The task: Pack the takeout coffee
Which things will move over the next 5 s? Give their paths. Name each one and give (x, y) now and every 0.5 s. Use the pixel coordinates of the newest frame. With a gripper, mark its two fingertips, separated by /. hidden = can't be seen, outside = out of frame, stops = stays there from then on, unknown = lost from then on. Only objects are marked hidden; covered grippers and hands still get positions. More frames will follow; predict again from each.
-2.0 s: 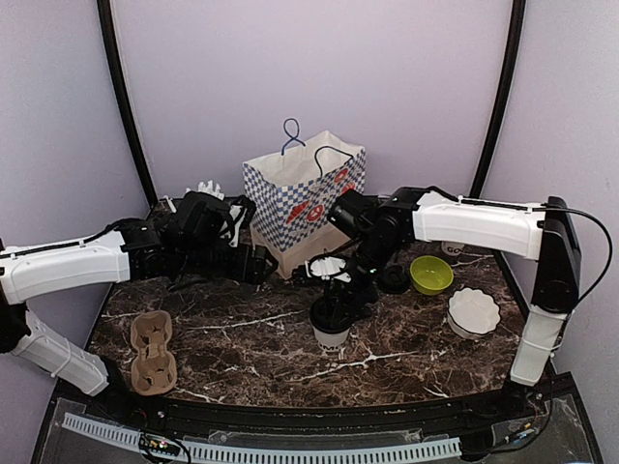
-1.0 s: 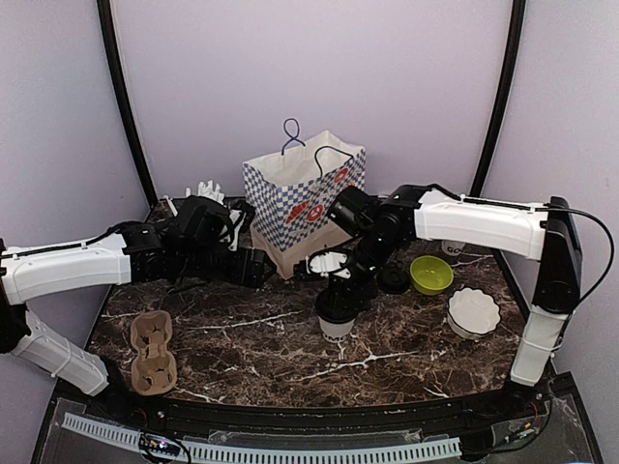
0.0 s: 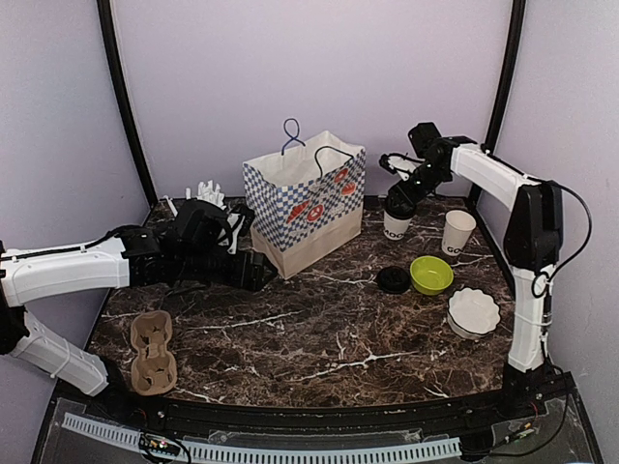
white paper cup: (458, 233) (458, 233) (458, 233) (458, 233) (458, 233) (457, 233) (462, 216) (407, 232) (375, 265) (352, 300) (346, 313)
robot's left gripper: (246, 266)/(275, 271) (248, 266)/(277, 271) (248, 267)/(278, 272) (253, 265)/(281, 271) (254, 267)/(281, 273) (254, 270)/(281, 276) (254, 268)/(281, 276) (248, 261)/(279, 270) (218, 243)/(253, 248) (213, 247)/(249, 252) (214, 252)/(249, 257)
robot's right gripper: (390, 208)/(406, 196) (390, 217)/(410, 205) (406, 207)/(426, 196) (442, 216)/(458, 205) (444, 230)/(455, 222) (447, 229)/(451, 226) (454, 218)/(455, 217) (409, 219)/(409, 219) (359, 292)/(359, 291) (353, 310)/(352, 309) (351, 316)/(350, 315)

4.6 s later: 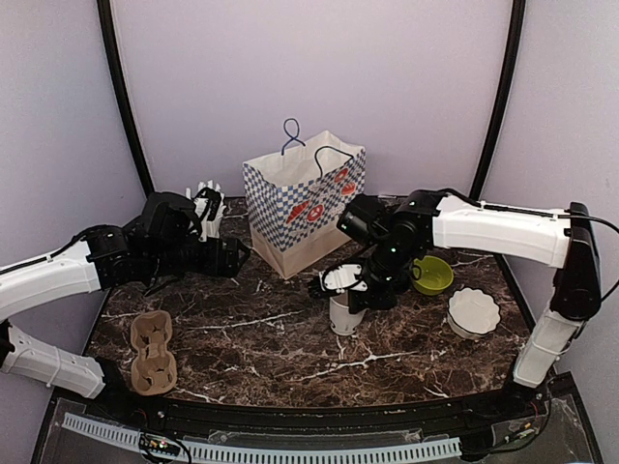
black plastic lid: (394, 279) (394, 279) (394, 279) (394, 279) (394, 279) (394, 279) (394, 279) (394, 279) (395, 278) (389, 268) (374, 268)
robot's left gripper: (213, 247)/(249, 252) (214, 252)/(249, 257) (215, 254)/(250, 260) (225, 256)/(259, 263) (230, 256)/(263, 264) (232, 260)/(264, 268) (232, 260)/(265, 269) (232, 262)/(264, 271) (233, 262)/(265, 271) (233, 262)/(265, 272) (236, 252)/(269, 263)
robot's right gripper: (352, 311)/(352, 310) (350, 318)/(350, 316) (358, 328)/(351, 307) (399, 286)/(403, 257) (395, 281)/(408, 255) (389, 284)/(404, 261) (389, 285)/(403, 264) (390, 285)/(403, 266) (391, 284)/(403, 267) (390, 268)/(401, 253) (370, 285)/(371, 263)

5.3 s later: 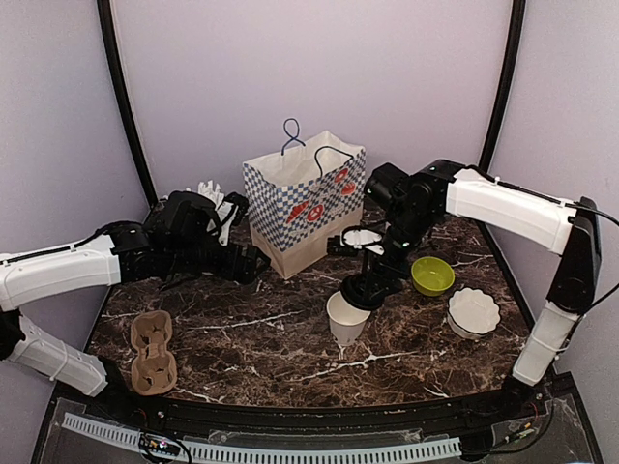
black plastic lid: (362, 292) (357, 295) (352, 299) (350, 301) (348, 303) (346, 304) stops
robot's right gripper: (366, 300)/(365, 277) (355, 304)/(354, 280) (354, 308)/(353, 284) (353, 310)/(352, 286) (351, 312)/(349, 287) (349, 313)/(347, 287) (347, 315)/(345, 289) (348, 315)/(346, 289) (350, 314)/(348, 287) (349, 317)/(346, 291) (349, 319)/(347, 292)

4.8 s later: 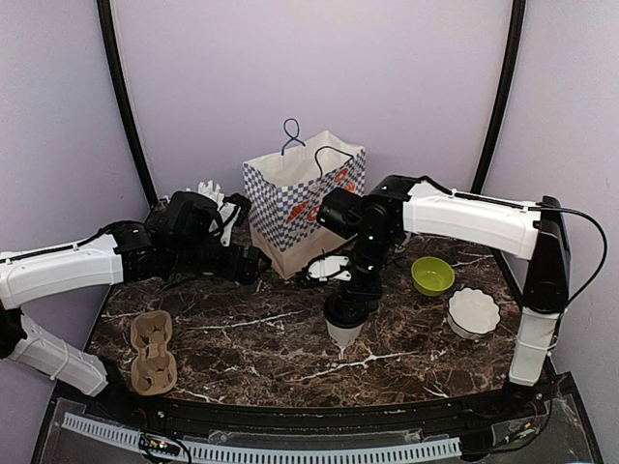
robot's left gripper: (238, 251)/(270, 263) (238, 253)/(270, 265) (246, 256)/(278, 267) (252, 255)/(282, 263) (273, 272)/(301, 280) (300, 292)/(319, 292) (313, 299)/(326, 298) (314, 302)/(328, 301) (316, 304)/(327, 303) (317, 301)/(328, 301) (315, 284)/(332, 288)
robot's right gripper: (348, 320)/(346, 293) (349, 320)/(346, 292) (351, 325)/(347, 293) (351, 323)/(348, 284) (363, 301)/(362, 262) (386, 297)/(388, 292) (379, 310)/(380, 307) (372, 310)/(374, 308) (369, 313)/(372, 313) (370, 311)/(374, 310) (372, 303)/(375, 298)

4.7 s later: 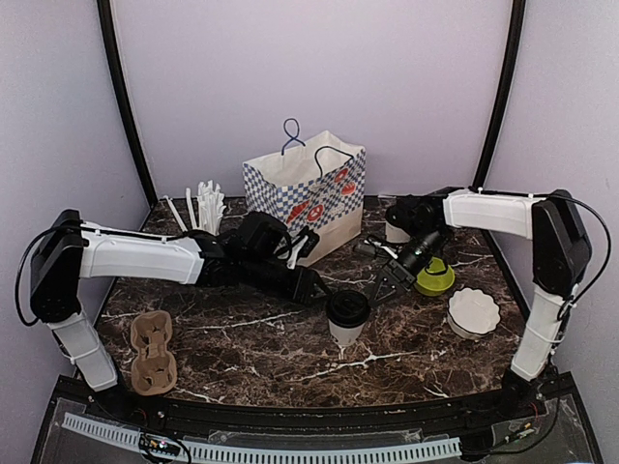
robot's left gripper: (315, 294)/(330, 296) (316, 301)/(335, 310) (315, 311)/(335, 318) (323, 316)/(342, 324) (326, 320)/(346, 326) (326, 316)/(345, 324) (315, 282)/(337, 299) (246, 189)/(279, 213) (246, 207)/(275, 229) stops
robot's right gripper: (371, 305)/(374, 302) (368, 287)/(372, 282) (357, 285)/(361, 281) (354, 288)/(358, 284) (351, 292)/(356, 289) (352, 289)/(358, 285) (367, 262)/(369, 247) (369, 275)/(370, 242) (360, 322)/(351, 286) (352, 317)/(344, 283) (354, 322)/(344, 283)

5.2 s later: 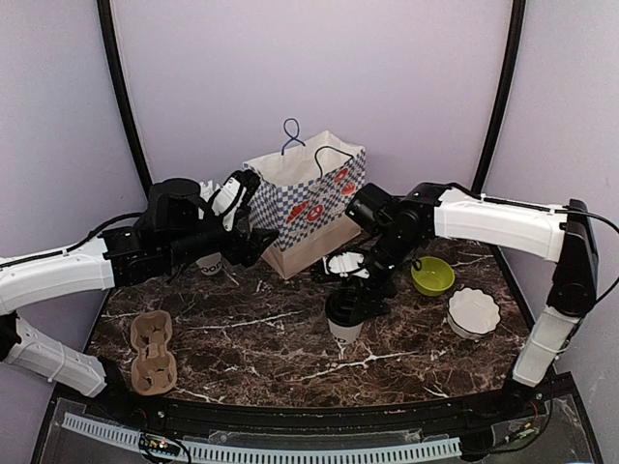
white paper cup: (345, 317) (347, 317) (404, 258) (457, 239) (469, 254) stops
black plastic lid: (346, 305) (348, 306) (409, 245) (463, 226) (472, 242) stops
robot's left gripper: (249, 210)/(277, 233) (249, 210)/(277, 233) (250, 210)/(277, 234) (249, 211)/(277, 236) (250, 212)/(277, 238) (246, 184)/(272, 203) (257, 139)/(282, 145) (271, 144)/(292, 148) (289, 145)/(297, 148) (286, 138)/(303, 145) (303, 143)/(305, 144)
robot's right gripper: (353, 322)/(345, 286) (349, 320)/(343, 291) (391, 264)/(395, 241) (462, 217)/(478, 205) (460, 242)/(480, 231) (462, 231)/(487, 219) (441, 221)/(464, 208) (426, 239)/(445, 222) (424, 241)/(443, 224) stops

